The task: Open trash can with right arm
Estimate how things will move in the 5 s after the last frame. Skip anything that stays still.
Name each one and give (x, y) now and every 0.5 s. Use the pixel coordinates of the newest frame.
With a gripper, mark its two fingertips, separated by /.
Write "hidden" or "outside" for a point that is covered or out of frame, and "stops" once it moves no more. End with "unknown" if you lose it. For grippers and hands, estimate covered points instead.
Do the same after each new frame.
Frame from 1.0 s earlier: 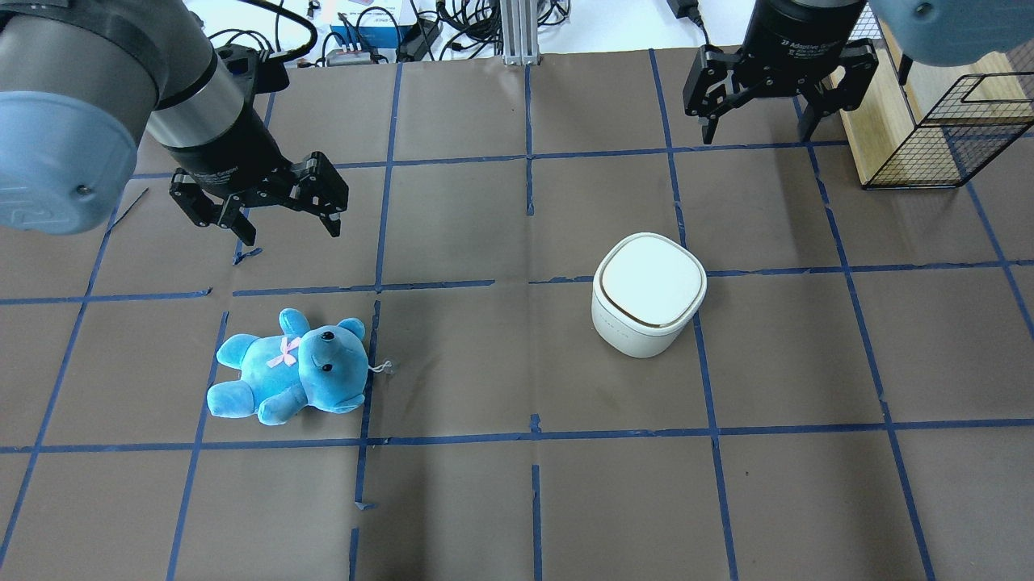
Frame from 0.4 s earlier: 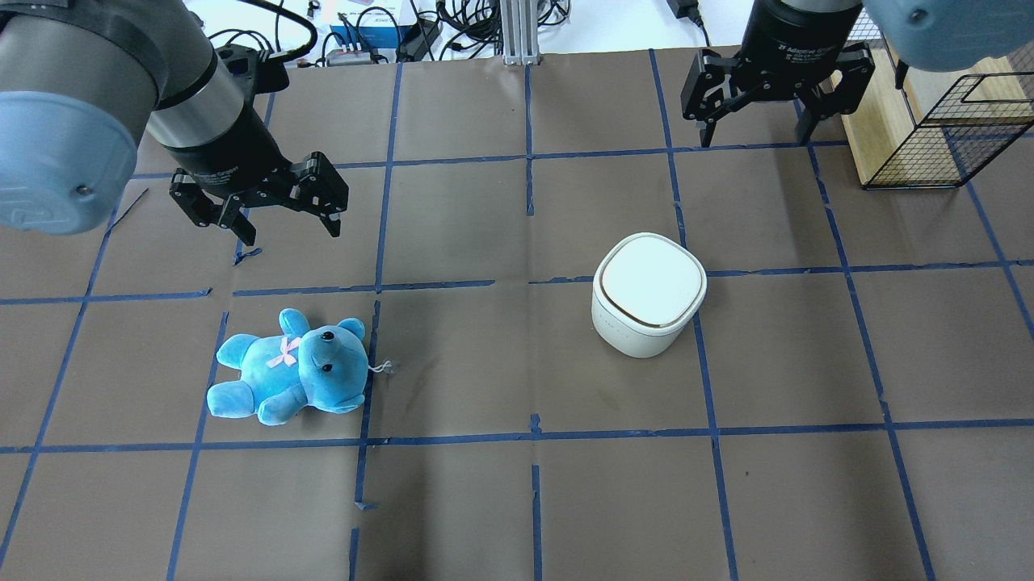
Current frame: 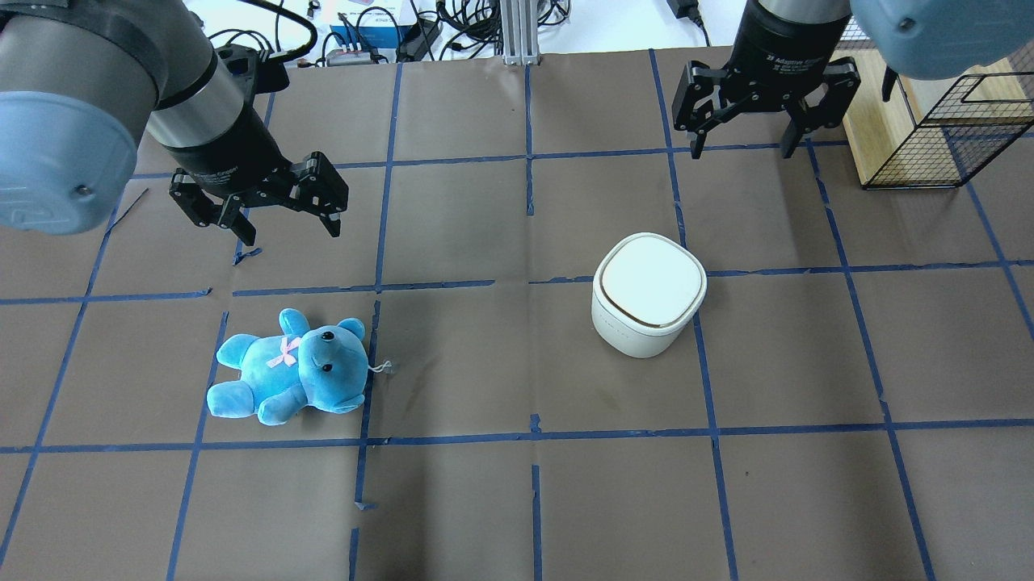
robot's right gripper: (696, 150)/(783, 149) (645, 209)/(689, 217) (632, 237)/(632, 237) (625, 262)/(625, 262) (627, 272)/(627, 272) (643, 212)/(679, 217) (727, 128)/(820, 128) (738, 132)/(834, 131) (710, 145)/(803, 146) stops

